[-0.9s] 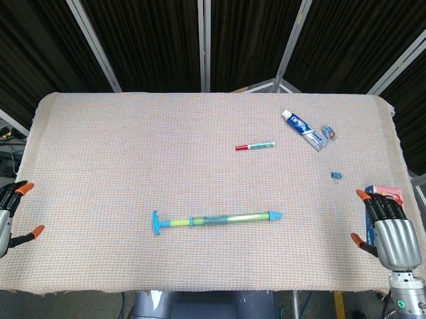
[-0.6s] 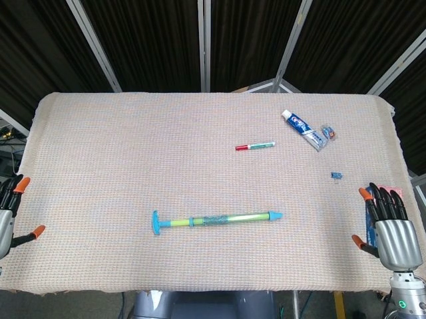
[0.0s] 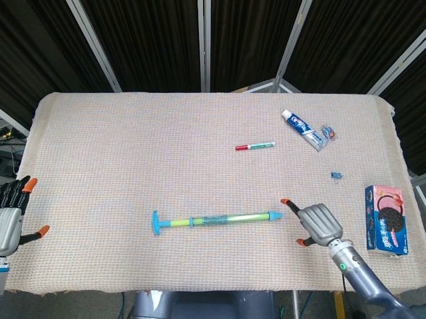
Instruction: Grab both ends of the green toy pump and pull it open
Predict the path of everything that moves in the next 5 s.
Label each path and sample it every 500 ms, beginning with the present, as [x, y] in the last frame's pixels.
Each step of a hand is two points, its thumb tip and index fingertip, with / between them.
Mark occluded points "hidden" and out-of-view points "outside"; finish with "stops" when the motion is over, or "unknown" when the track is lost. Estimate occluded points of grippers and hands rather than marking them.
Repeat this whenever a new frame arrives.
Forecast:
left robot hand: [49, 227]/[37, 179] [49, 226]/[37, 179] [49, 226]/[38, 179] [50, 226]/[39, 179] [81, 223]/[80, 178] [142, 225]/[151, 204] [158, 223]/[166, 204] [161, 222]/[168, 207] [163, 221]/[169, 210] [164, 221]/[168, 213] [161, 219]/[164, 211]
right robot hand: [298, 241]/[282, 201] [266, 235]/[254, 211] [267, 226]/[257, 209] [266, 222]/[259, 212] [265, 224]/[260, 215] [262, 225]/[259, 214] stops

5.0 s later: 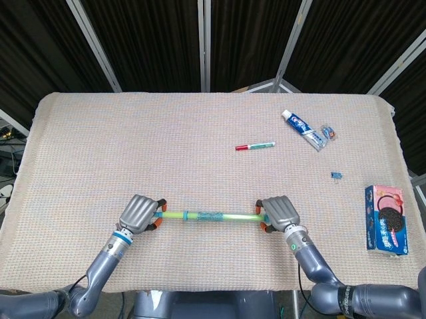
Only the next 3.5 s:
green and blue toy pump: [212, 216] [208, 211] [205, 205] [204, 201] [206, 198] [207, 197] [205, 200] [204, 202]
left robot hand: [161, 219]/[164, 211] [147, 212]/[149, 203] [135, 207]/[136, 199] [124, 203]/[125, 196] [119, 202]/[120, 195] [116, 201]/[116, 194] [115, 206]/[117, 178] [99, 203]/[97, 159]
right robot hand: [262, 223]/[258, 213] [267, 219]/[264, 208] [274, 213]/[271, 202] [284, 206]/[282, 195] [291, 202]/[289, 192] [297, 200]/[294, 190] [299, 206]/[293, 176] [307, 209]/[300, 163]

